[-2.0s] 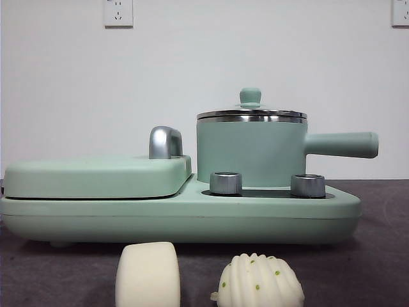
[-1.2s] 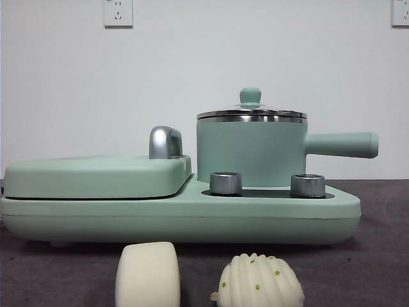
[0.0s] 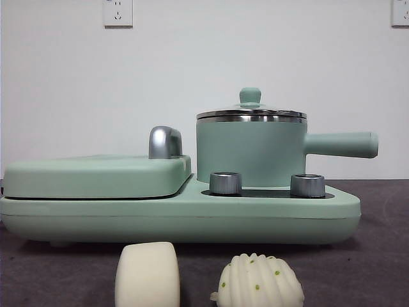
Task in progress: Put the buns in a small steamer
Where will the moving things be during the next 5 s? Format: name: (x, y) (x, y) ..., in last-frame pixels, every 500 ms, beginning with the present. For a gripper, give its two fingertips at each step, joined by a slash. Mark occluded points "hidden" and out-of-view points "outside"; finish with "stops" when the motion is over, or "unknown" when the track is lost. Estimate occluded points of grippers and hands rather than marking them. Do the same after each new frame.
glass lid with green knob: (252, 108) (252, 108) (252, 108) (252, 108) (252, 108) (252, 108) (252, 108) (251, 96) (230, 71) (188, 65) (147, 70)
left gripper: outside (114, 24)/(149, 0) (194, 52)/(235, 3) (222, 89)/(267, 63) (234, 99)/(277, 90) (238, 104)/(268, 101) (243, 104)/(264, 101) (242, 86)/(262, 84) (222, 61)/(241, 58) (181, 56)/(199, 53) (142, 61)/(158, 59)

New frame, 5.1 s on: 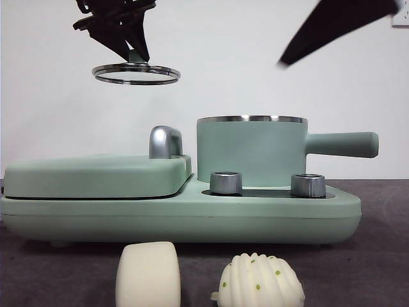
glass lid with green knob: (136, 71) (131, 72) (130, 72) (130, 72) (130, 72) (128, 72) stops
smooth white rectangular bun: (148, 279) (148, 279) (148, 279) (147, 280) (176, 175) (232, 62) (242, 111) hidden hidden hidden hidden
left gripper: (132, 63)/(148, 61) (127, 63)/(142, 62) (125, 63)/(141, 62) (125, 63)/(141, 62) (125, 63)/(141, 62) (123, 63)/(139, 62) stops
right gripper: (204, 0)/(281, 65) (100, 155)/(214, 180) (83, 248)/(193, 239) (106, 294)/(177, 278) (154, 175)/(191, 166) (220, 59)/(244, 59) (231, 113)/(251, 111) (225, 138)/(248, 138) (215, 133)/(252, 137) (208, 107)/(251, 115) (212, 57)/(258, 73)

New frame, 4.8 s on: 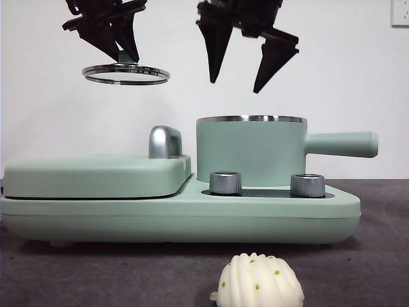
ridged bun with green specks: (259, 285) (259, 285) (259, 285) (259, 285) (259, 285) (260, 285) (259, 266) (242, 100) (261, 65) (272, 120) hidden
right gripper: (213, 82)/(256, 93) (211, 15)/(262, 40) (251, 24)/(313, 66) (199, 209)/(291, 209) (208, 299)/(297, 267) (227, 300)/(292, 278) (248, 265)/(277, 252) (236, 93)/(254, 88) (256, 57)/(267, 56) (265, 116)/(276, 115) (259, 134)/(282, 133)

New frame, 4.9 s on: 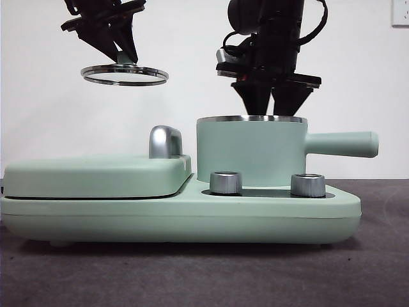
glass lid with green knob: (125, 72) (125, 72) (125, 72) (131, 72) (161, 69) (204, 64) (242, 55) (255, 87) (255, 95) (255, 103) (253, 107)
left gripper: (120, 64)/(137, 62) (120, 64)/(137, 62) (120, 64)/(137, 62) (125, 63)/(142, 61) (153, 59)/(171, 58) (195, 52)/(215, 50) (232, 43)/(254, 38) (245, 77)/(267, 72) (245, 85)/(267, 80) (245, 96)/(266, 93) (245, 102)/(265, 100)
right gripper: (261, 134)/(281, 132) (250, 132)/(285, 132) (239, 116)/(283, 120) (267, 4)/(316, 21) outside outside outside outside outside outside outside

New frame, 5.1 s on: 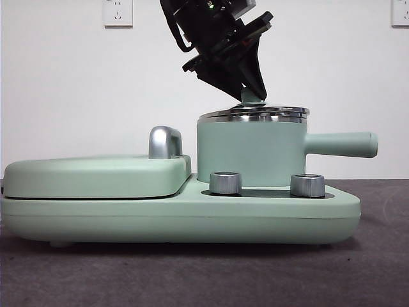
left gripper: (244, 102)/(265, 100) (243, 102)/(265, 100) (242, 103)/(264, 100) (229, 106)/(263, 100) (199, 75)/(246, 63) (158, 13)/(203, 0) outside outside outside outside outside

